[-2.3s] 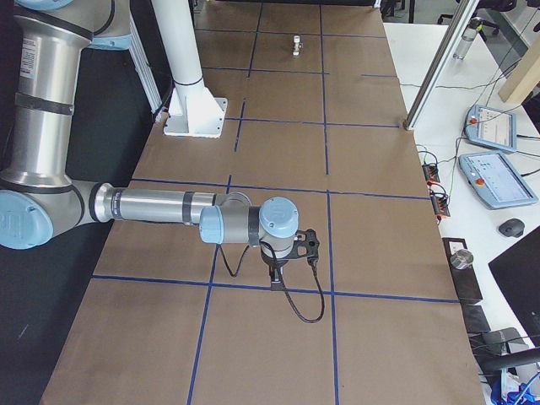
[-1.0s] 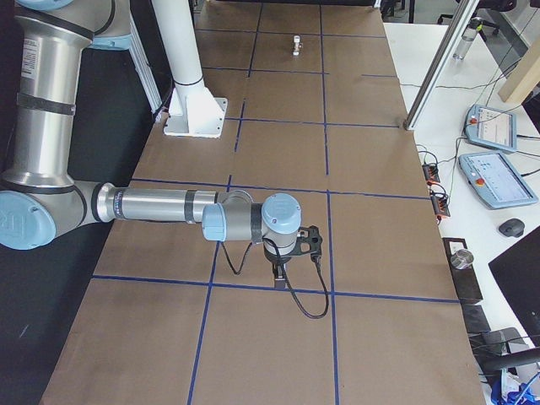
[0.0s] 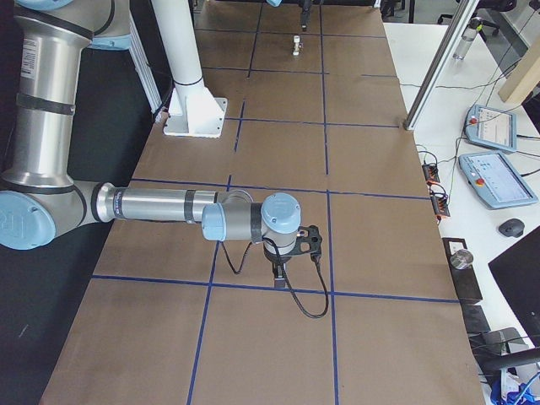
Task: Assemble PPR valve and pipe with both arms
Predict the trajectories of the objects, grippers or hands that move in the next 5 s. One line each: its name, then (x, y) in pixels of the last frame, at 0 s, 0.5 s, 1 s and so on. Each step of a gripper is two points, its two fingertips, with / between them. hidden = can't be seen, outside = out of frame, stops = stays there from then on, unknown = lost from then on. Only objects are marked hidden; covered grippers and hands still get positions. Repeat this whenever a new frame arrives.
white PPR valve: (297, 46) (297, 46) (297, 46) (297, 46) (299, 46) (298, 52) (295, 70) (292, 89) (291, 106) (292, 112) (292, 113)
robot's left gripper: (306, 28)/(303, 36) (302, 36)/(299, 44) (299, 38)/(297, 45) (298, 41)/(297, 47) (299, 43)/(298, 47) (303, 43)/(302, 47) (298, 62)/(298, 67) (293, 86)/(294, 92) (292, 104)/(293, 110) (291, 108)/(292, 114) (292, 108)/(293, 115)

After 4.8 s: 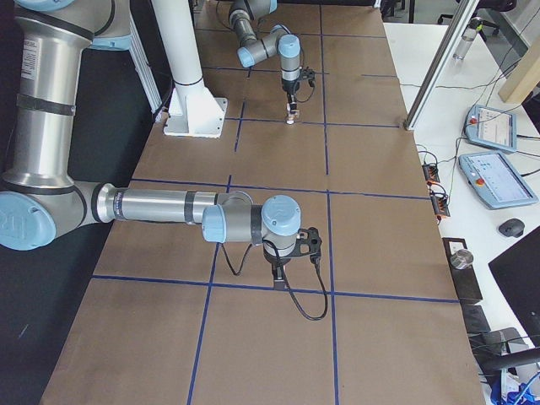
robot's left gripper: (291, 108)/(293, 115) (292, 104)/(295, 116) (292, 94)/(293, 105) (298, 66)/(295, 77) (312, 28)/(306, 38) (306, 0)/(302, 8) outside/(290, 2) stops
robot's right gripper: (276, 253)/(278, 282) (276, 253)/(278, 282) (276, 253)/(278, 282) (276, 253)/(278, 282) (280, 250)/(283, 279) (286, 245)/(289, 274) (288, 237)/(294, 264) (290, 220)/(297, 244) (287, 222)/(292, 244) (289, 218)/(296, 239) (287, 218)/(294, 239)

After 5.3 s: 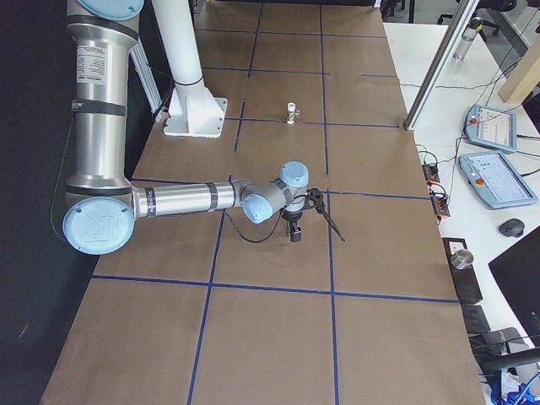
small metal pipe fitting: (293, 234) (293, 231) (300, 205) (307, 179) (308, 151) (299, 119) (293, 103) stops
robot's right gripper: (286, 219)/(293, 239) (290, 224)/(293, 234) (295, 217)/(296, 223) (309, 185)/(310, 191) (309, 146)/(309, 151) (299, 111)/(297, 116) (291, 98)/(288, 102) stops

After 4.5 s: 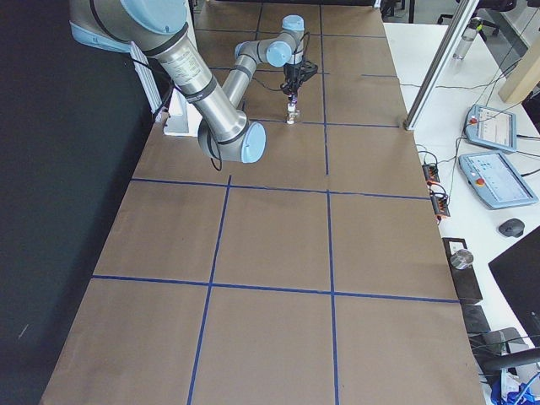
robot's right gripper: (294, 97)/(291, 100) (294, 98)/(290, 101) (293, 99)/(290, 102) (293, 101)/(289, 104) (294, 100)/(288, 105) (298, 93)/(287, 104) (313, 92)/(304, 104) (338, 109)/(332, 123) (337, 175)/(342, 196) (310, 230)/(319, 257) (283, 259)/(288, 288)

